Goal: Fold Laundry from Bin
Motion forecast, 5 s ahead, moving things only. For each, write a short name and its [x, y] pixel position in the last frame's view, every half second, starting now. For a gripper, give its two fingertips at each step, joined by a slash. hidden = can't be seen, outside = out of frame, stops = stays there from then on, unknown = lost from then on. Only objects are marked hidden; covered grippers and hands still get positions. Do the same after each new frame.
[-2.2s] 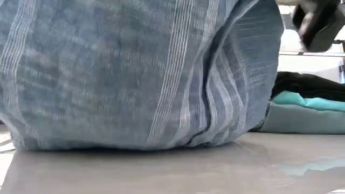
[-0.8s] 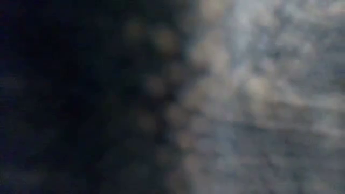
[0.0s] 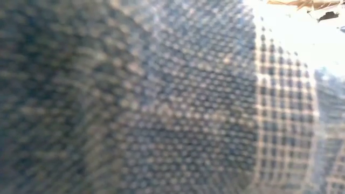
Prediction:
blue plaid shirt: [167, 100] [167, 100] [167, 100] [168, 100] [169, 101] [208, 112] [225, 118] [224, 120] stops
left gripper: outside outside outside outside outside [137, 114]/[140, 112] [138, 116]/[145, 110] [132, 108]/[139, 100] [124, 99]/[130, 88] [133, 107]/[139, 98] [141, 115]/[147, 109]

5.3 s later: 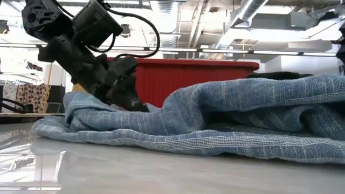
blue plaid shirt: [222, 121] [212, 118] [217, 77] [231, 34] [254, 40] [267, 53] [273, 66] [273, 73] [269, 76] [262, 77] [251, 73]
black garment: [288, 88] hidden [288, 88] [288, 88] [288, 88] [288, 88] [288, 88] [288, 89] [288, 89] [286, 87] [280, 82]
turquoise garment: hidden hidden [288, 102] [288, 102] [288, 102] [288, 102] [288, 102] [289, 102] [289, 103] [287, 102] [280, 99]
gray garment: hidden hidden [288, 119] [288, 119] [288, 119] [288, 119] [288, 119] [288, 119] [288, 119] [286, 118] [279, 118]
left gripper: [147, 120]/[153, 115] [139, 119]/[142, 115] [174, 73]/[176, 69] [212, 24]/[213, 20] [241, 24]/[242, 20] [252, 41]/[253, 36] [251, 60]/[252, 56] [249, 71]/[251, 65] [246, 76]/[249, 68] [225, 68]/[229, 59] [180, 41]/[182, 33]
right gripper: outside [332, 102]/[337, 102] outside outside [278, 32]/[280, 33] [284, 43]/[287, 44] [295, 60]/[299, 61] [296, 70]/[301, 70] [289, 75]/[296, 75] [285, 81]/[294, 81] [283, 89]/[294, 89]

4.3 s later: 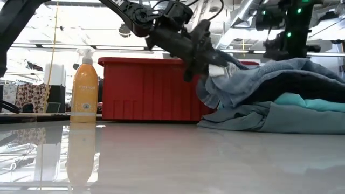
blue plaid shirt: [267, 78] [255, 74] [225, 65] [190, 54] [172, 48] [172, 48] [172, 48] [172, 48] [174, 48] [170, 42] [166, 37]
black garment: [288, 89] [283, 84] [258, 74] [234, 65] [224, 60] [224, 60] [224, 60] [224, 60] [225, 60] [217, 57] [208, 55]
turquoise garment: [289, 103] [283, 100] [260, 95] [237, 90] [227, 87] [227, 87] [227, 87] [227, 87] [229, 87] [226, 87] [219, 86]
gray garment: [288, 119] [282, 118] [259, 118] [234, 117] [224, 117] [224, 117] [224, 117] [224, 117] [225, 118] [216, 119] [208, 119]
left gripper: [244, 79]/[248, 70] [198, 52]/[201, 43] [176, 44]/[178, 37] [166, 46]/[167, 37] [150, 46]/[150, 32] [116, 48]/[117, 27] [91, 59]/[98, 30] [108, 88]/[120, 47] [132, 109]/[141, 63] [121, 105]/[132, 52] [101, 119]/[117, 70]
right gripper: [286, 78]/[294, 78] [284, 86]/[294, 86] [265, 81]/[278, 82] [241, 63]/[255, 67] [233, 47]/[246, 53] [253, 48]/[265, 57] [274, 62]/[288, 73] [277, 72]/[291, 95] [275, 74]/[288, 110] [272, 74]/[288, 115] [267, 73]/[284, 116]

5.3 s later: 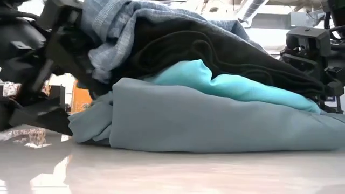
blue plaid shirt: [164, 37] [176, 32] [188, 27] [199, 22] [204, 9] [206, 11] [197, 0] [188, 2] [181, 23] [172, 55] [171, 67]
black garment: [205, 55] [206, 42] [207, 29] [208, 16] [191, 0] [181, 0] [180, 0] [178, 2] [176, 27] [175, 53] hidden
turquoise garment: [216, 86] [202, 67] [189, 48] [175, 30] [163, 12] [162, 13] hidden hidden [167, 30] [166, 56] hidden
gray garment: [205, 119] [204, 110] [203, 102] [202, 94] [175, 72] [155, 54] [163, 11] [166, 7] [164, 41] [162, 60] hidden
left gripper: [94, 140]/[113, 100] [109, 116]/[122, 80] [123, 92]/[131, 60] [137, 67]/[140, 40] [137, 30]/[140, 12] [140, 8]/[143, 0] outside outside [164, 31]/[165, 22] [162, 65]/[164, 59] [155, 75]/[159, 69]
right gripper: [264, 73]/[280, 116] [252, 60]/[264, 98] [241, 48]/[248, 80] [229, 35]/[232, 62] [213, 12]/[216, 36] [202, 5]/[205, 30] outside outside [182, 28]/[183, 37] [183, 61]/[184, 67] [188, 72]/[192, 77]

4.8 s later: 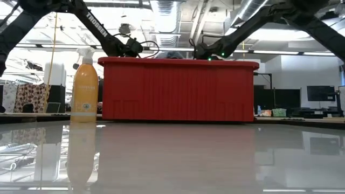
left gripper: [159, 75]/[162, 69] [148, 74]/[155, 70] [147, 66]/[153, 62] [151, 64]/[158, 60] [147, 68]/[156, 66] [162, 61]/[165, 59] outside [123, 10]/[124, 7] [113, 29]/[112, 23] [104, 44]/[101, 36] [100, 50]/[97, 42]
right gripper: [183, 71]/[186, 77] [196, 73]/[201, 77] [198, 70]/[205, 73] [193, 66]/[199, 69] [183, 54]/[187, 58] [189, 27]/[192, 33] outside [223, 3]/[223, 5] [229, 20]/[229, 23] [237, 43]/[237, 47] [253, 62]/[254, 67]

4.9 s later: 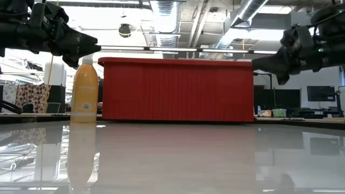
left gripper: [101, 48]/[98, 40] [96, 57]/[94, 48] stops
right gripper: [251, 61]/[252, 66] [260, 63]/[261, 67] [262, 63]/[263, 68] stops

